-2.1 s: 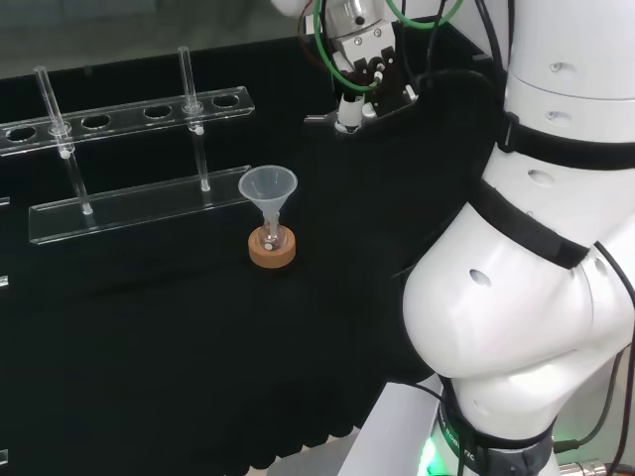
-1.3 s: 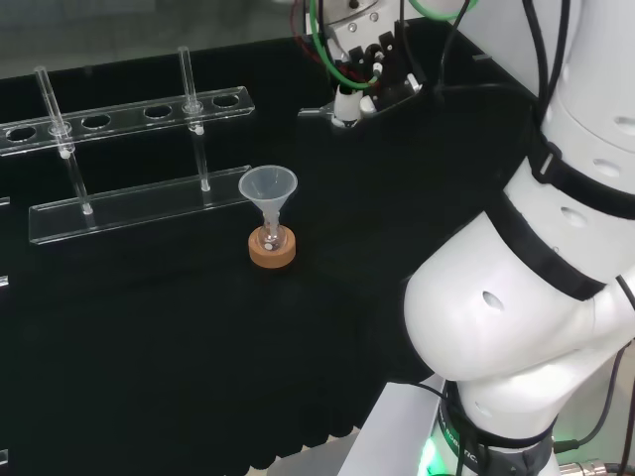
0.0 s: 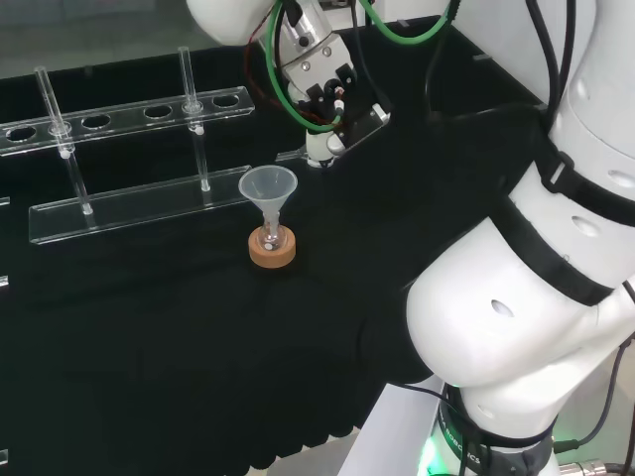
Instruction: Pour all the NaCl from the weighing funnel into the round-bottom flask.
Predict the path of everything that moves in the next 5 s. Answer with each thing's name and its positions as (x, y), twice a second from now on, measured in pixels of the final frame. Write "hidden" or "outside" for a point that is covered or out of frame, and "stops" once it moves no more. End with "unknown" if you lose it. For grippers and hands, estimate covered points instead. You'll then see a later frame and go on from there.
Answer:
glass weighing funnel: (308, 153) (307, 157) (301, 160) (282, 152) (278, 131) (316, 148) (301, 153) (294, 158) (288, 163) (284, 167) hidden
robot's hand: (332, 163) (327, 167) (332, 167) (304, 159) (304, 130) (342, 150) (328, 155) (306, 161) (313, 159) stops

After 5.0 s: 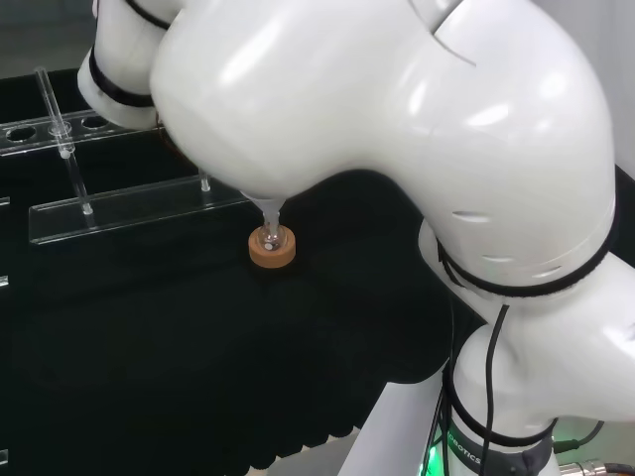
robot's hand: (315, 157) (316, 156) (318, 150) (318, 148) (319, 146) (314, 145) (308, 142) (301, 140) (301, 137) stops

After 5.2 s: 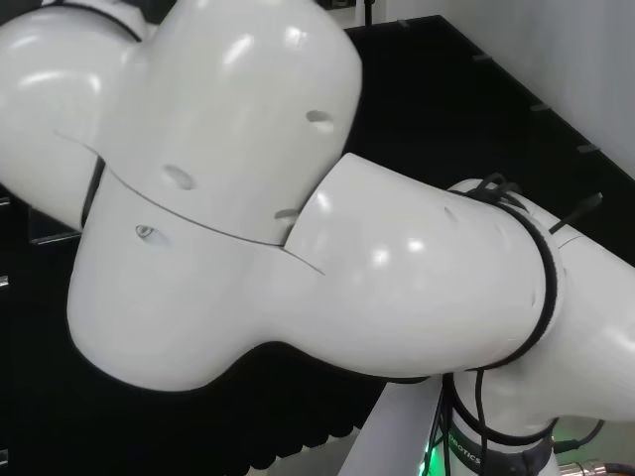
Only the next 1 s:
robot's hand: (299, 131) (307, 126) (328, 113)

